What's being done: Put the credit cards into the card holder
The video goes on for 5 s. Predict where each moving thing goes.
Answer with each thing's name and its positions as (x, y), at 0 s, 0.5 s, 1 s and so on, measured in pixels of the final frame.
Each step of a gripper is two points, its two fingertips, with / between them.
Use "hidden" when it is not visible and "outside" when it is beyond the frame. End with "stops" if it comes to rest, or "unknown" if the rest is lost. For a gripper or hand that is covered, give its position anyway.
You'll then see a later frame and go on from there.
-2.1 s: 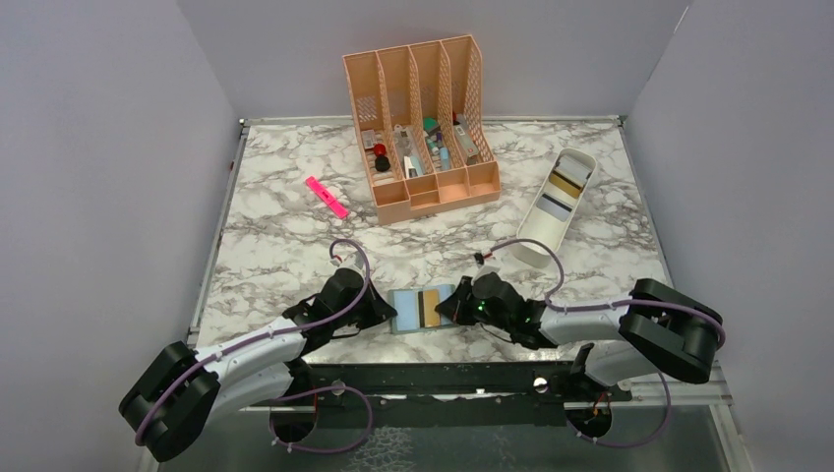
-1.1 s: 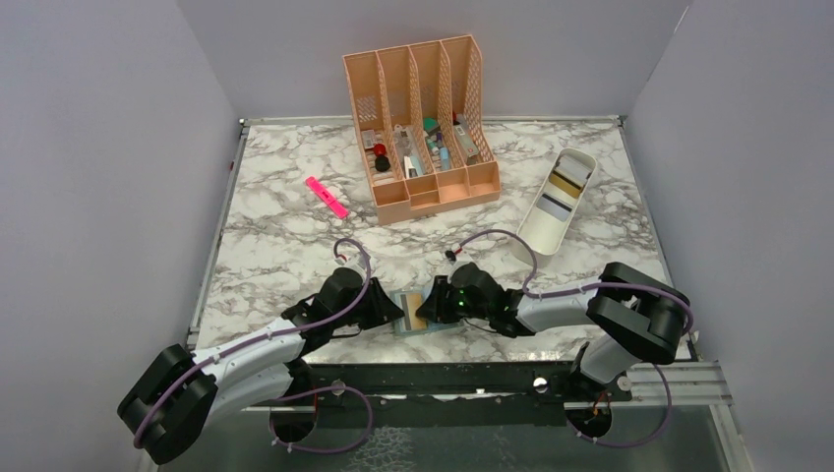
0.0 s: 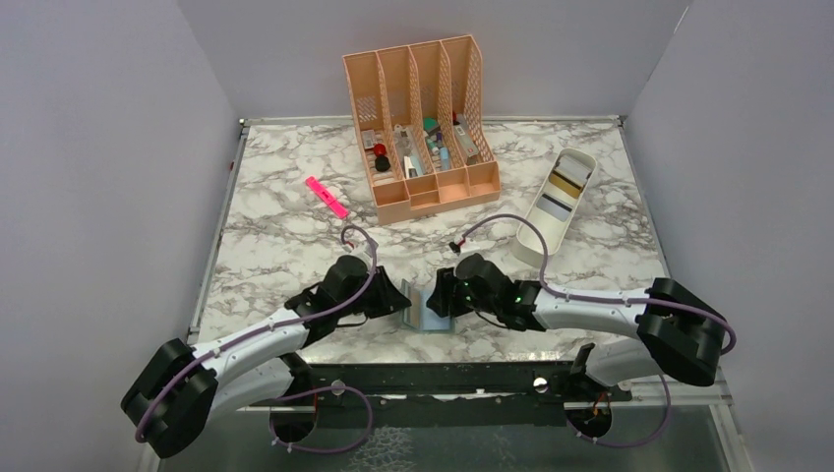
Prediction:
green card holder: (429, 308) (420, 296) (413, 300) (412, 299) (408, 299) (405, 298) (405, 299) (405, 300) (406, 301) (408, 302) (413, 304)
gold card with black stripe: (413, 306) (407, 292) (399, 296) (397, 293) hidden hidden hidden hidden hidden hidden hidden
robot's left gripper: (406, 303)/(410, 302) (401, 288)/(401, 288) (394, 292)/(394, 292) (394, 291)/(399, 290) (407, 293)/(415, 291) (401, 293)/(407, 291) (395, 295)/(401, 294) (389, 296)/(398, 295) (390, 299)/(400, 297) (394, 299)/(400, 298) (401, 301)/(407, 300)
robot's right gripper: (428, 302)/(442, 298) (436, 309)/(446, 296) (435, 314)/(439, 298) (431, 302)/(431, 302) (426, 301)/(426, 301) (419, 299)/(419, 299) (417, 299)/(418, 299) (416, 306)/(421, 296) (419, 303)/(424, 302) (424, 301)/(427, 301) (425, 298)/(431, 298)

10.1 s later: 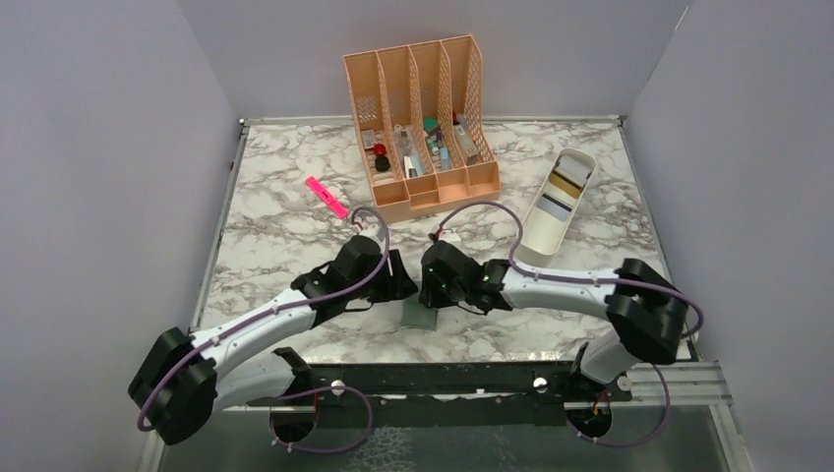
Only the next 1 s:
robot's left gripper: (397, 289)/(416, 286) (376, 243)/(409, 247) (362, 243)/(395, 248)
robot's right gripper: (421, 298)/(429, 296) (449, 257)/(478, 250) (469, 262)/(497, 253)

